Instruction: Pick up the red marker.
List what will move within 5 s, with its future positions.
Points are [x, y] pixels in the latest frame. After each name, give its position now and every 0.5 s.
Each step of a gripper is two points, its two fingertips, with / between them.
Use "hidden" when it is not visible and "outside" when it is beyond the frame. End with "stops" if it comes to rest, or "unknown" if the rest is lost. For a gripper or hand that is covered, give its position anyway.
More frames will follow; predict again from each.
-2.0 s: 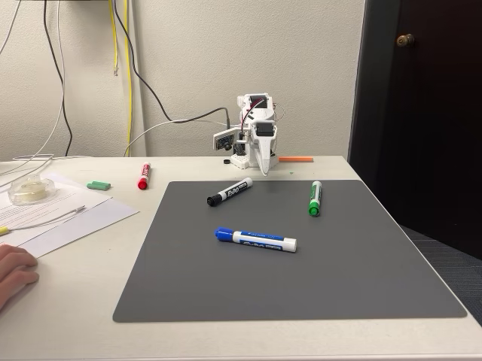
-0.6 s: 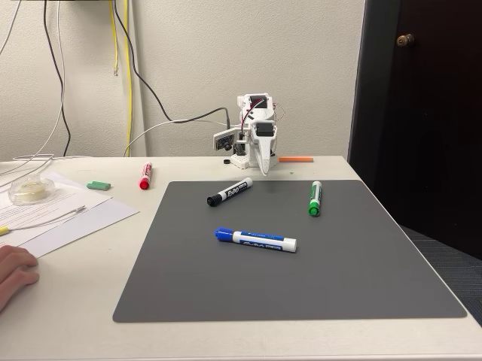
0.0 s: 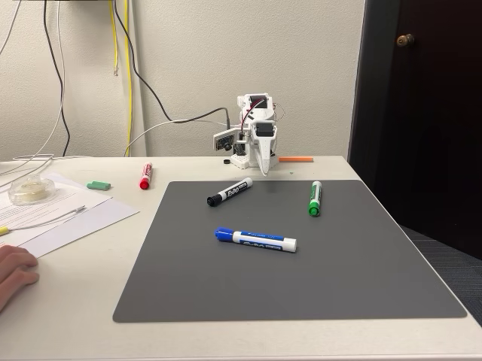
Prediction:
white robot gripper: [264, 174]/[266, 175] [258, 165]/[258, 162] [234, 112]/[236, 111] [178, 98]/[181, 99] [139, 110]/[142, 111] [114, 126]/[117, 126] [105, 133]/[111, 134] [120, 145]/[133, 147] [134, 154]/[153, 152] [132, 163]/[159, 160] [129, 173]/[160, 170]

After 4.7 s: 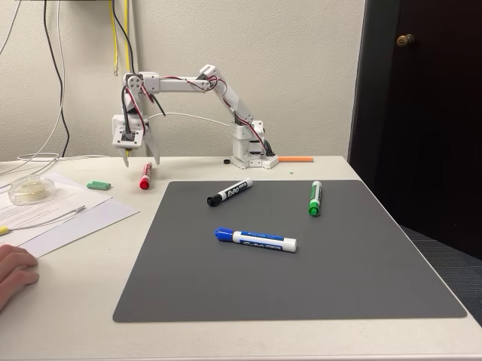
red marker: [146, 175] [146, 175] [145, 175] [142, 175] [139, 176] [141, 173] [147, 167] [148, 156] [186, 121] [224, 85] [249, 70]
white robot gripper: [127, 167]/[158, 165] [129, 177]/[161, 174] [131, 180]/[158, 178] [133, 180]/[151, 178] [133, 180]/[146, 179] [137, 176]/[148, 175] [143, 169]/[154, 169] [145, 161]/[155, 162] [184, 126]/[190, 123] [222, 91]/[225, 84] [248, 76]/[249, 67]

